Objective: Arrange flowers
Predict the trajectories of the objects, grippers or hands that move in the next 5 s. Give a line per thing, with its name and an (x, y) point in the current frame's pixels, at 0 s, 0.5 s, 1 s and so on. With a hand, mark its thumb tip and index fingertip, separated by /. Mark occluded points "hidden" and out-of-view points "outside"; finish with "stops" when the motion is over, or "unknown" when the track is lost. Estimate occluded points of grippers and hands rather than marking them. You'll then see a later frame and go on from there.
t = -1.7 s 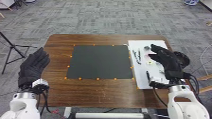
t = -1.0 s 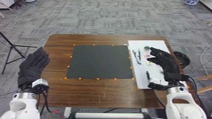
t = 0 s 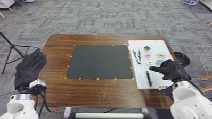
straight dark green stem: (149, 79) (149, 79) (149, 79) (149, 79) (149, 79) (146, 75) (131, 65) (105, 55) (91, 59) (85, 65) (84, 66)
left hand: (26, 56)/(39, 49) (27, 56)/(40, 50) (28, 56)/(41, 50) (28, 57)/(42, 51) (21, 57)/(35, 51) (10, 57)/(24, 51) (0, 58)/(12, 52) (0, 60)/(9, 54) (2, 59)/(15, 53) (5, 57)/(20, 50) (5, 57)/(19, 49)
right hand: (150, 68)/(161, 66) (147, 74)/(157, 68) (145, 80)/(154, 70) (145, 82)/(150, 73) (145, 82)/(148, 75) (143, 79)/(146, 73) (128, 69)/(131, 63) (102, 59)/(105, 53) (88, 64)/(91, 58) (82, 70)/(84, 64) (81, 70)/(84, 64)

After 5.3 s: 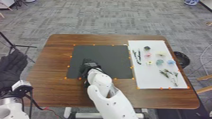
branching leafy sprig: (170, 77) (170, 77) (170, 77) (170, 77) (170, 77) (170, 77) (170, 77) (170, 76) (165, 70) (148, 60) (115, 59)
left hand: (3, 58)/(17, 50) (4, 59)/(19, 52) (5, 60)/(20, 53) (9, 56)/(24, 49) (14, 49)/(28, 42) (14, 48)/(29, 41) (16, 50)/(29, 43) (16, 52)/(29, 45) (13, 54)/(27, 48) (10, 57)/(25, 51) (12, 57)/(27, 51)
right hand: (80, 72)/(83, 66) (89, 64)/(93, 59) (98, 57)/(102, 52) (127, 56)/(134, 51) (163, 62)/(173, 56) (172, 75)/(181, 69) (170, 81)/(177, 76) (171, 79)/(174, 76) (166, 71)/(170, 69) (149, 60)/(153, 58) (117, 59)/(120, 57)

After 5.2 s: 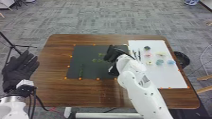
branching leafy sprig: (102, 59) (98, 64) (94, 69) stops
left hand: (13, 58)/(27, 51) (14, 58)/(28, 51) (14, 59)/(28, 52) (15, 58)/(30, 51) (18, 57)/(32, 51) (19, 58)/(33, 52) (20, 58)/(34, 52) (21, 58)/(35, 52) (24, 57)/(37, 51) (27, 56)/(41, 50) (31, 52)/(45, 46)
right hand: (104, 59)/(107, 56) (100, 64)/(103, 62) (96, 69)/(99, 67) (96, 68)/(101, 63) (97, 74)/(98, 70) (97, 72)/(99, 67) (105, 64)/(109, 59) (123, 53)/(130, 49) (130, 56)/(139, 48) (129, 59)/(136, 50) (131, 58)/(137, 50)

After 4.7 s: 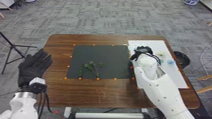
forked dark green stem: (137, 57) (137, 57) (137, 57) (136, 57) (136, 55) (136, 54) (133, 52) (125, 55) (116, 63) (115, 69) (114, 69)
left hand: (29, 55)/(43, 49) (33, 50)/(47, 45) (34, 48)/(48, 42) (28, 46)/(42, 40) (28, 47)/(42, 41) (27, 48)/(42, 42) (26, 50)/(40, 44) (26, 50)/(40, 44) (28, 48)/(42, 41) (29, 48)/(43, 42) (30, 48)/(45, 42)
right hand: (130, 59)/(136, 51) (132, 58)/(137, 49) (133, 59)/(136, 51) (132, 59)/(135, 52) (131, 58)/(135, 51) (131, 57)/(135, 50) (128, 57)/(132, 49) (121, 61)/(125, 53) (113, 69)/(116, 61) (111, 75)/(113, 67) (110, 75)/(112, 66)

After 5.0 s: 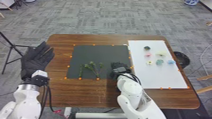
left hand: (30, 48)/(45, 42) (32, 48)/(46, 43) (33, 49)/(47, 43) (34, 49)/(48, 44) (39, 46)/(52, 41) (41, 44)/(54, 39) (43, 43)/(56, 39) (43, 43)/(56, 39) (43, 44)/(55, 39) (35, 47)/(47, 41) (19, 54)/(38, 46)
right hand: (110, 75)/(112, 66) (110, 75)/(113, 65) (109, 74)/(114, 63) (109, 72)/(115, 60) (134, 58)/(141, 52) (145, 64)/(148, 57) (148, 66)/(150, 58) (147, 67)/(149, 60) (147, 67)/(148, 62) (147, 67)/(149, 62) (128, 60)/(129, 55)

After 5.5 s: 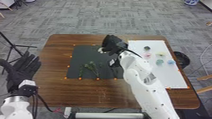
small pale yellow flower with dark centre: (101, 50) (82, 60) (72, 64) (71, 67) (73, 74) (71, 76) hidden hidden hidden hidden hidden
left hand: (1, 61)/(28, 52) (0, 61)/(20, 49) (0, 55)/(20, 44) (1, 50)/(21, 43) (3, 49)/(21, 41) (1, 49)/(19, 40) (0, 49)/(17, 40) (0, 50)/(18, 41) (0, 50)/(20, 41) (2, 50)/(22, 41) (3, 50)/(23, 42)
right hand: (102, 50)/(103, 46) (83, 59)/(83, 55) (73, 63)/(72, 59) (72, 67)/(70, 62) (72, 71)/(70, 66) (70, 72)/(64, 69) (66, 79)/(57, 75) (68, 80)/(61, 78) (71, 80)/(67, 77) (70, 77)/(66, 74) (69, 76)/(65, 72)

